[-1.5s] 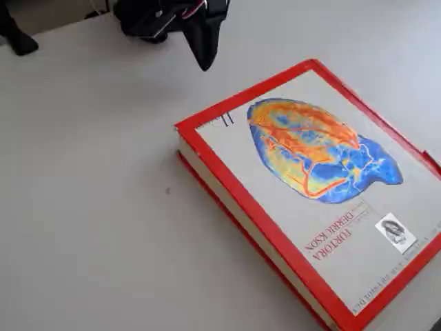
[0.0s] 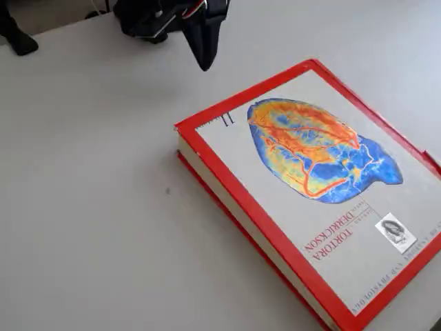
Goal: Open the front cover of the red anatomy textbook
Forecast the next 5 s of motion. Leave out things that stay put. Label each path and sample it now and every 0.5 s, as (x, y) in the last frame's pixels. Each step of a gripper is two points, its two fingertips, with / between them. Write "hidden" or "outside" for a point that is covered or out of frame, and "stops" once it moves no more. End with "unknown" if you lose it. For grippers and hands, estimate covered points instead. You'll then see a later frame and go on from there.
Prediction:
red textbook's front cover: (322, 178) (322, 178) (322, 178) (322, 178) (322, 178) (322, 178) (322, 178) (323, 177) (325, 174) (328, 170) (354, 130)
black robot gripper: (203, 70)/(206, 70) (203, 70)/(206, 70) (203, 70)/(206, 70) (203, 71)/(207, 71) (203, 76)/(210, 75) (203, 81)/(214, 79) (202, 89)/(216, 87) (200, 105)/(216, 105) (200, 105)/(216, 107) (199, 105)/(216, 109) (233, 57)/(248, 57)

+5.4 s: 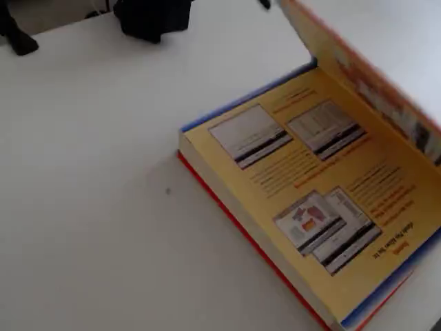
red textbook's front cover: (379, 90) (391, 68) (397, 63) (399, 72) (399, 84) (400, 94) stops
black robot gripper: (267, 8)/(280, 4) outside outside outside outside outside outside outside (203, 68)/(206, 68) stops

